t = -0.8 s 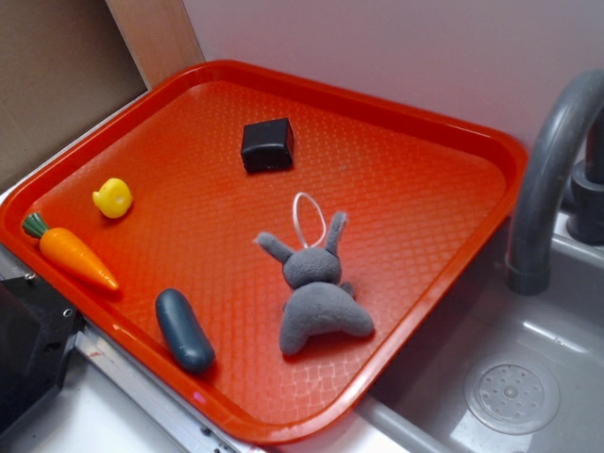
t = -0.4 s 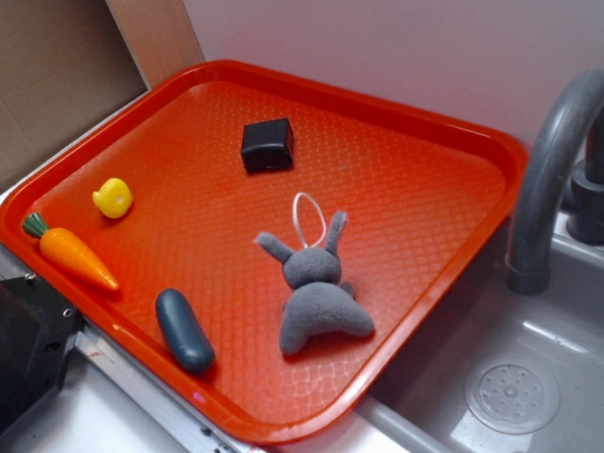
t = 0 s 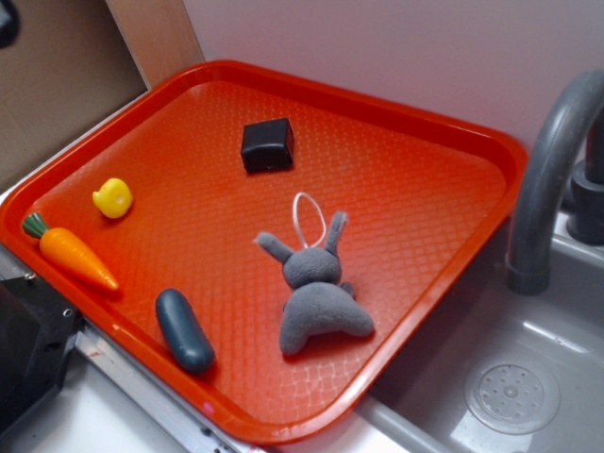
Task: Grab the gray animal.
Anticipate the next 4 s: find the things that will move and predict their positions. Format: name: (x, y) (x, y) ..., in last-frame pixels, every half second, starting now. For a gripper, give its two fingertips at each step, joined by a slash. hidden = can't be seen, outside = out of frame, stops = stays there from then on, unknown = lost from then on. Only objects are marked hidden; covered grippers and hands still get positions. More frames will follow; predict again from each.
gray plush bunny: (317, 293) (317, 293) (317, 293) (317, 293) (300, 290) (285, 291) (216, 195) (133, 74) (83, 2)
robot's right gripper: outside/(5, 34) (81, 83)/(163, 74) (217, 188)/(309, 196) (265, 247)/(353, 266) (275, 282)/(356, 306) (285, 293)/(348, 314) (240, 199)/(297, 219) (164, 23)/(216, 37) outside

